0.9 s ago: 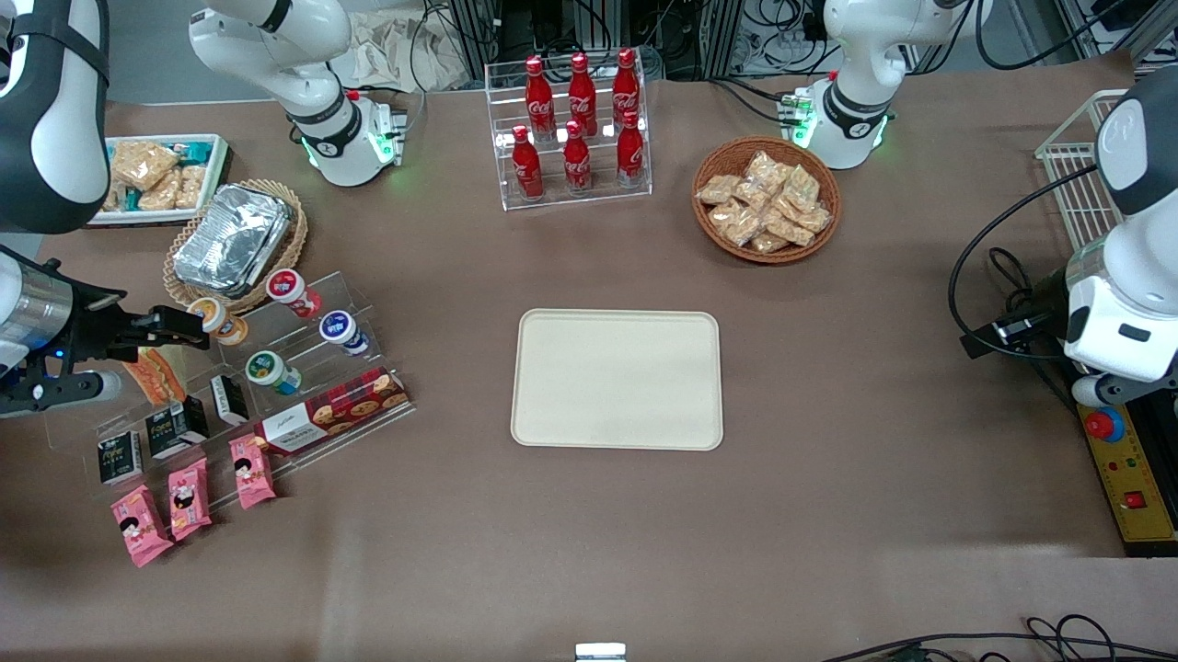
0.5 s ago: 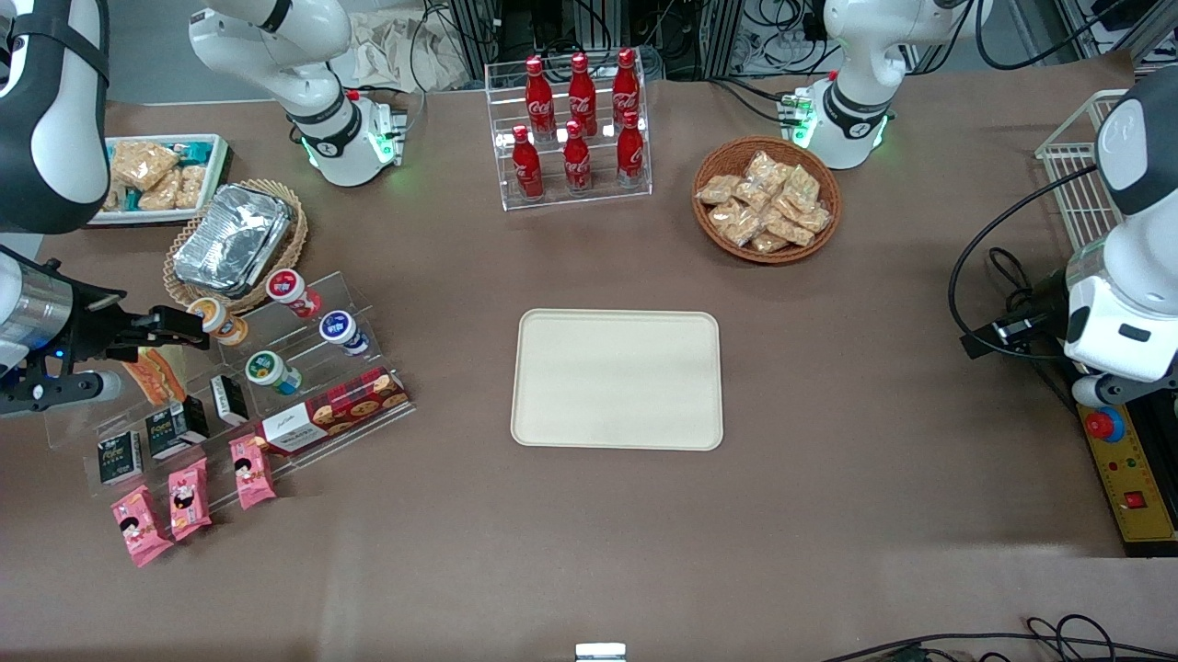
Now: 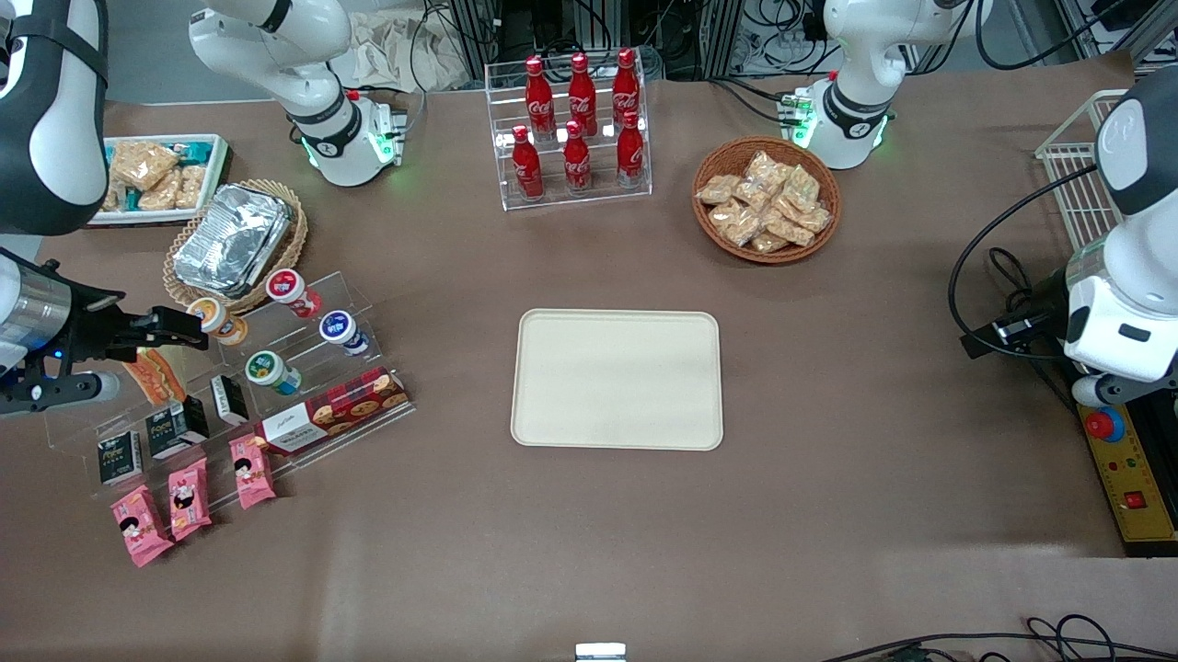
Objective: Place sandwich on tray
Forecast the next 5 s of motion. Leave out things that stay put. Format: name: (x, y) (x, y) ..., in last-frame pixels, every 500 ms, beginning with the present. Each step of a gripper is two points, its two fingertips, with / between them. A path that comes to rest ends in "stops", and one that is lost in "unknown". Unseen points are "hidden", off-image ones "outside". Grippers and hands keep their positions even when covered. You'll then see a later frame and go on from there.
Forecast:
gripper: (140, 353)/(205, 342) (133, 356)/(199, 339) (93, 368)/(157, 346) (98, 362)/(161, 339) (94, 359)/(155, 336) (97, 366)/(157, 344) (109, 364)/(166, 343) (119, 369)/(173, 349) (134, 369)/(169, 355) (117, 365)/(141, 355) (153, 365)/(178, 349)

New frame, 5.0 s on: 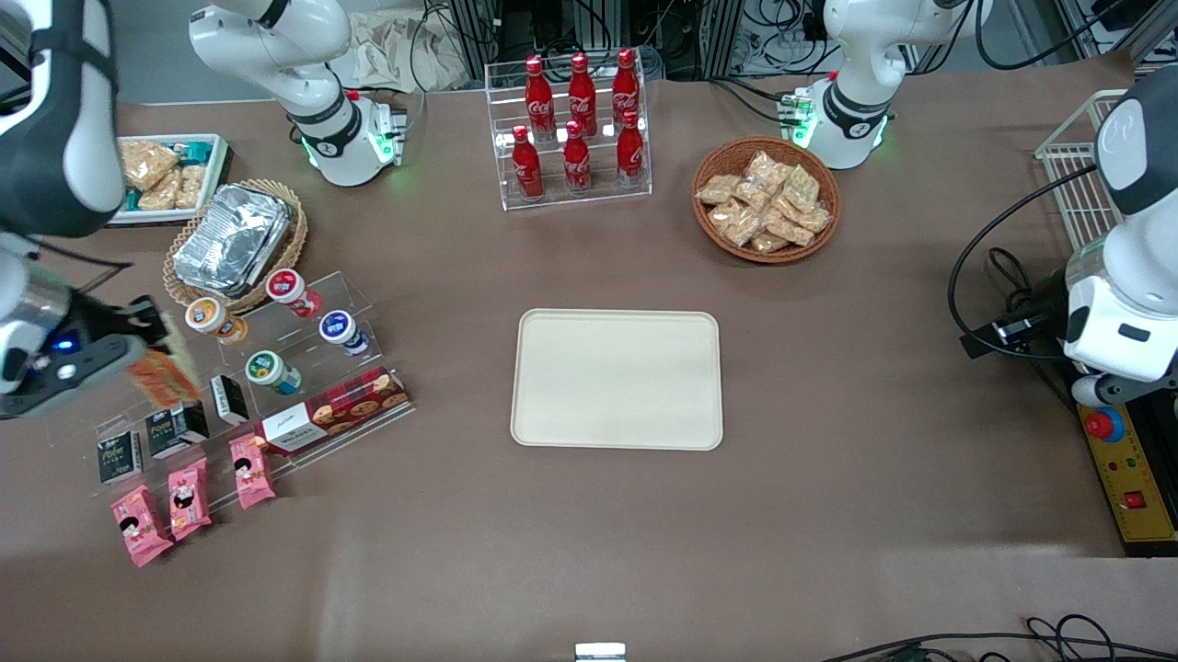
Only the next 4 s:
wrapped triangular sandwich: (164, 368) (346, 369) (490, 395) (566, 416) (570, 419) stops
gripper: (143, 365)/(169, 349) (339, 354)/(358, 334) (478, 401)/(493, 379) (561, 413)/(571, 392) (572, 422)/(579, 402) (572, 430)/(581, 402) (566, 444)/(584, 397) (480, 429)/(513, 378) (330, 406)/(382, 363)

